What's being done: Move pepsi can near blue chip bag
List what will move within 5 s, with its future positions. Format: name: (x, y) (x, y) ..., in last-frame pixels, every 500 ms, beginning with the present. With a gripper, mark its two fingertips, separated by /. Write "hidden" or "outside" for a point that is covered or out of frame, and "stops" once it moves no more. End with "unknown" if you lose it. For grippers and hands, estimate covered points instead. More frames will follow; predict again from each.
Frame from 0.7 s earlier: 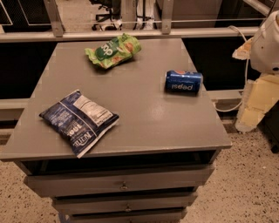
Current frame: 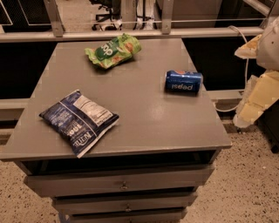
blue pepsi can: (184, 81) (184, 81) (184, 81) (184, 81) (184, 81) (184, 81) (184, 81) (184, 81) (184, 81) (183, 82) (174, 83)
white robot gripper with yellow fingers: (235, 54)/(236, 124) (247, 52)/(244, 113) (259, 51)/(252, 101) (249, 56)/(248, 105) (235, 60)/(233, 106) (220, 64)/(212, 107) (206, 64)/(196, 104) (201, 61)/(192, 98) (193, 64)/(187, 92) (185, 69)/(182, 87) (177, 71)/(175, 86)

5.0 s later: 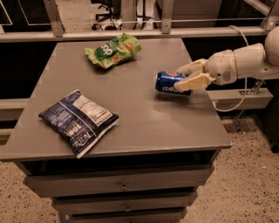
blue pepsi can: (174, 83) (156, 81) (142, 85) (131, 91) (126, 97) (124, 97) (123, 96) (124, 94) (124, 92) stops
white robot gripper with yellow fingers: (177, 71)/(175, 86) (159, 68)/(156, 83) (144, 71)/(141, 86) (134, 78)/(130, 93) (128, 84)/(124, 98) (126, 85)/(123, 99) (133, 83)/(128, 100) (145, 79)/(137, 101) (157, 75)/(146, 103) (163, 73)/(150, 102) (179, 66)/(163, 96)

